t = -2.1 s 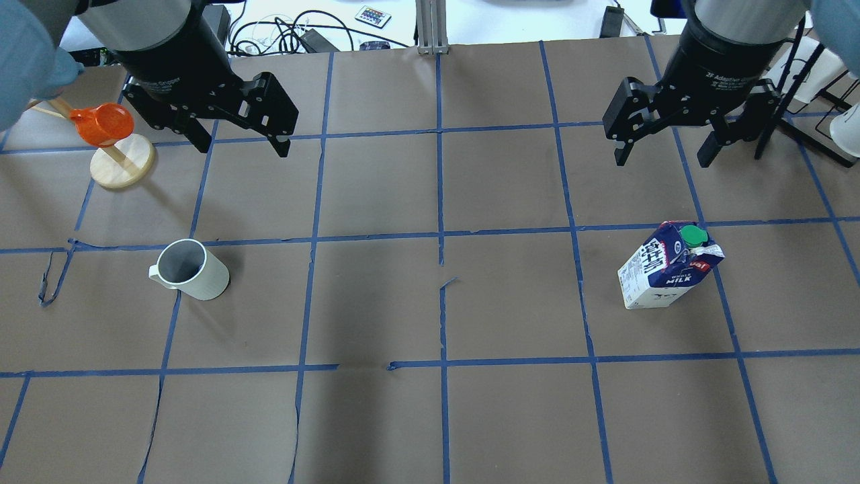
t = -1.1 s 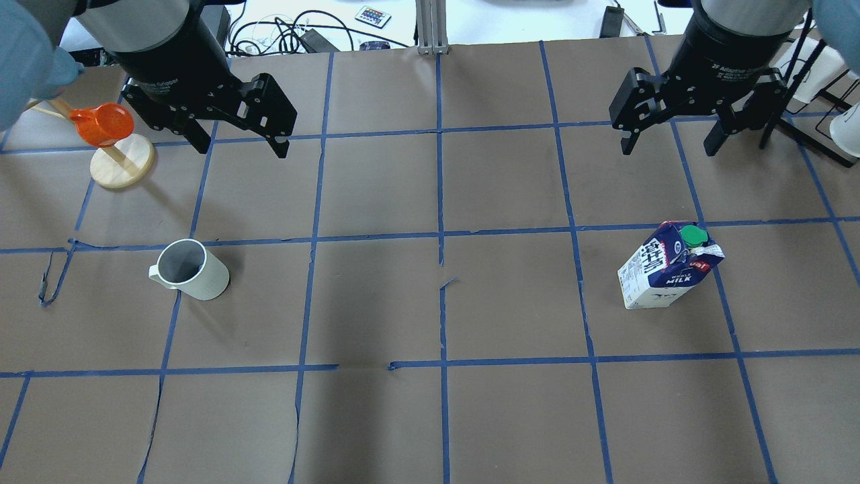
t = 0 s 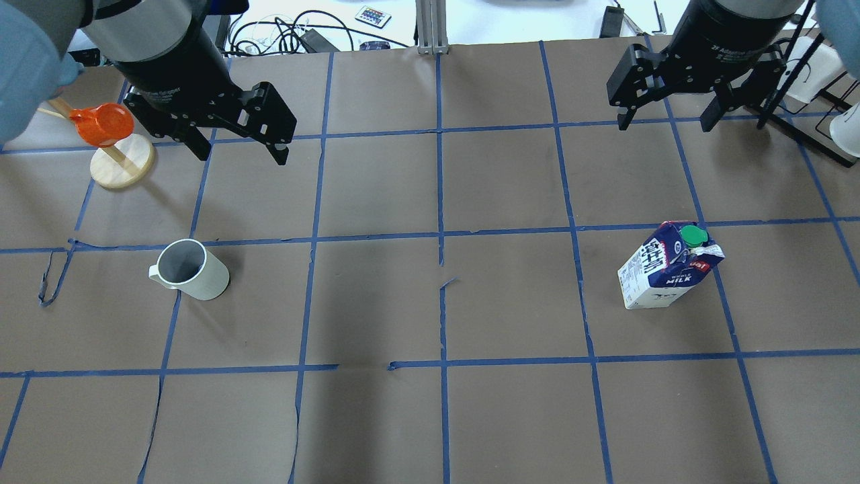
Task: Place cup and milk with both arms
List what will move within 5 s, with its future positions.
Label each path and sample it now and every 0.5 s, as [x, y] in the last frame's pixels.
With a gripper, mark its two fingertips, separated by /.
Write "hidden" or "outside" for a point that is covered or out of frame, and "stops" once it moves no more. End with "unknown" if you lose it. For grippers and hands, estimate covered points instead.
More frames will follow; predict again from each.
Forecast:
robot's left gripper: [210, 156]/[281, 158] [209, 155]/[281, 156] [208, 154]/[280, 155] [207, 153]/[279, 155] [209, 156]/[278, 157] [205, 157]/[277, 158] [193, 180]/[260, 179] [172, 229]/[227, 231] [181, 266]/[227, 267] [198, 272]/[228, 273] [211, 262]/[214, 262]
robot's right gripper: [623, 124]/[699, 125] [622, 126]/[698, 127] [621, 126]/[697, 128] [619, 128]/[695, 130] [619, 134]/[695, 136] [620, 135]/[695, 136] [618, 137]/[693, 139] [619, 139]/[693, 140] [618, 147]/[692, 148] [625, 153]/[699, 152] [633, 155]/[707, 153]

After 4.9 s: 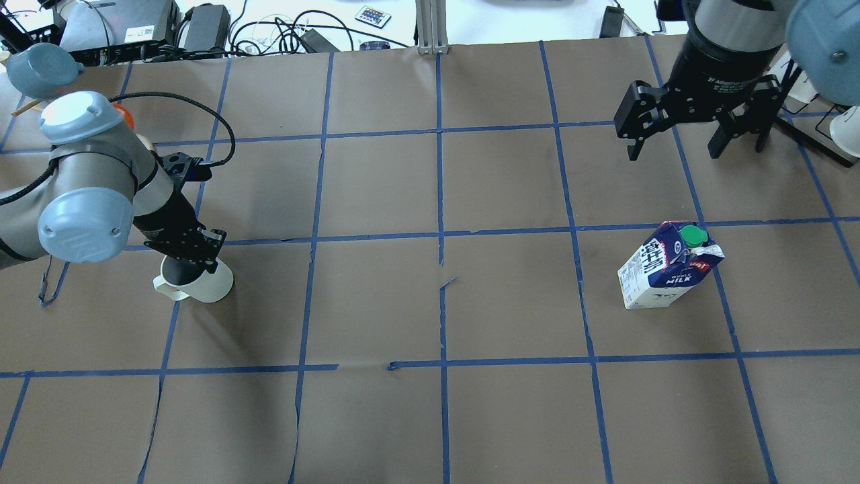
white mug: [196, 276] [226, 259] [321, 265] [428, 288] [441, 299] [451, 301] stops
blue and white milk carton: [666, 268] [666, 268] [666, 268] [666, 268] [666, 268] [666, 268] [668, 267] [664, 265] [620, 262] [576, 260] [540, 263]
robot's left gripper: [211, 267]/[214, 267] [240, 242]/[242, 242] [374, 240]/[376, 239] [449, 281]/[451, 281] [457, 296]/[465, 297] [438, 279]/[483, 284] [373, 207]/[436, 204] [259, 169]/[328, 163] [187, 166]/[259, 163] stops
robot's right gripper: [633, 155]/[708, 153] [645, 157]/[714, 151] [654, 172]/[719, 166] [667, 204]/[730, 203] [663, 226]/[724, 226] [659, 238]/[720, 240] [660, 245]/[715, 248] [675, 243]/[700, 245] [641, 212]/[666, 218] [573, 217]/[597, 223] [538, 245]/[562, 248]

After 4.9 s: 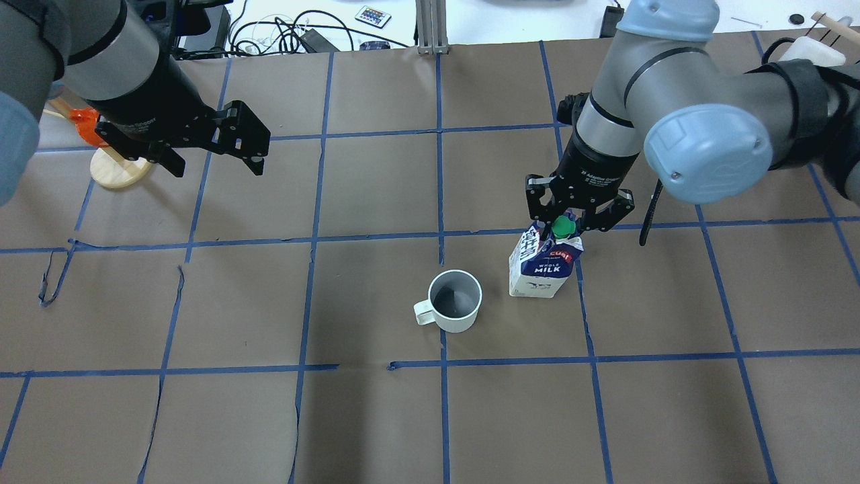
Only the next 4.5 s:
blue and white milk carton: [544, 258] [529, 273] [521, 275] [515, 273] stops
robot's right gripper: [546, 235]/[570, 240] [526, 256]/[550, 258] [517, 259]/[542, 261] [512, 256]/[536, 258] [504, 232]/[558, 237] [568, 176]/[635, 181] [638, 159]/[715, 160] [623, 163]/[699, 167] [603, 165]/[676, 172] [607, 168]/[680, 175]

